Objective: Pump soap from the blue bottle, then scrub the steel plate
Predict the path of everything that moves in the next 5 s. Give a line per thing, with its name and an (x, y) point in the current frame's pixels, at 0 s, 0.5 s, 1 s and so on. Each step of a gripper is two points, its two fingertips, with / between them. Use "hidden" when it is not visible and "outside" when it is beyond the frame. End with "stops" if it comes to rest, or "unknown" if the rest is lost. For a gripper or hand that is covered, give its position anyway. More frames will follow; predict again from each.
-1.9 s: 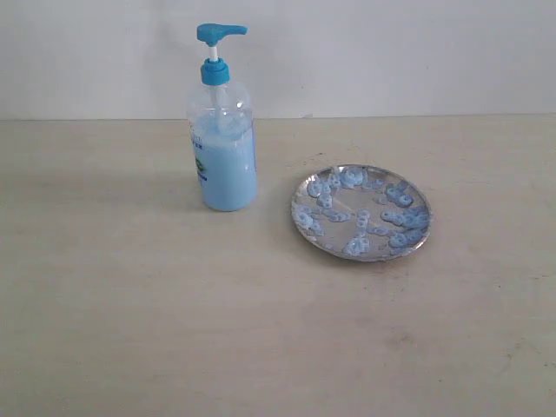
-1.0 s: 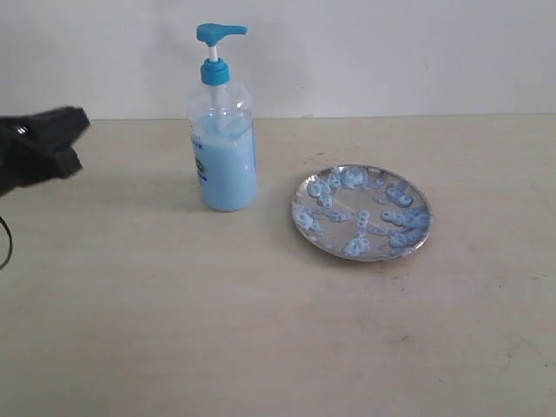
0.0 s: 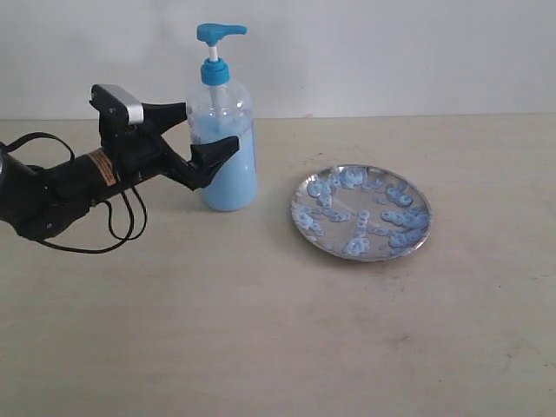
blue soap pump bottle: (223, 136) (224, 134) (233, 136) (252, 141) (265, 140) (266, 140) (265, 142) (267, 143) stops
robot's left gripper: (194, 109)/(238, 143) (223, 124)/(258, 153) (231, 124)/(263, 154) (250, 130)/(273, 173) (268, 127)/(289, 172) (271, 130)/(290, 176) (271, 130)/(290, 175) (272, 131)/(291, 177) (271, 130)/(291, 176) (275, 132)/(295, 175) (276, 132)/(296, 175)
robot's right gripper: outside outside outside outside outside (312, 11)/(314, 9) (265, 61)/(267, 59) (264, 93)/(264, 93) (312, 9)/(312, 9) (349, 30)/(349, 30) (332, 35)/(332, 35)

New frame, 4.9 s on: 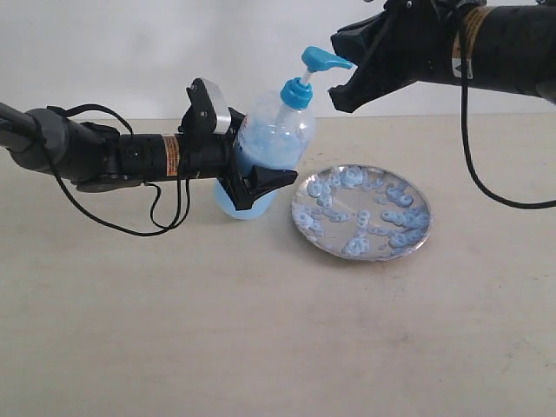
blue soap pump bottle: (270, 145) (270, 145) (269, 145) (268, 145) (264, 144) (265, 143) (251, 149) (241, 154) stops
robot's left gripper: (275, 132)/(296, 175) (276, 132)/(296, 176) (276, 133)/(296, 176) (277, 133)/(297, 176) (274, 132)/(294, 174) (274, 131)/(295, 171) (257, 138)/(278, 171) (247, 146)/(274, 179) (230, 92)/(250, 143) outside outside
robot's right gripper: (335, 38)/(335, 38) (317, 53)/(317, 53) (296, 46)/(296, 46) (305, 37)/(305, 37) (296, 61)/(296, 61) (304, 38)/(304, 38) outside (419, 79)/(419, 79) (422, 96)/(422, 96) (445, 68)/(445, 68) outside

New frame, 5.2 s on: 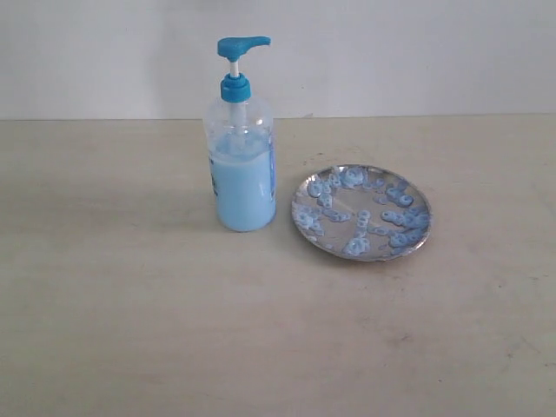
robot's right gripper: outside (448, 47)/(448, 47) (358, 188)/(358, 188) (360, 229)/(360, 229) (377, 220)/(377, 220) (379, 222)/(379, 222) (409, 203)/(409, 203) (499, 37)/(499, 37) outside outside outside

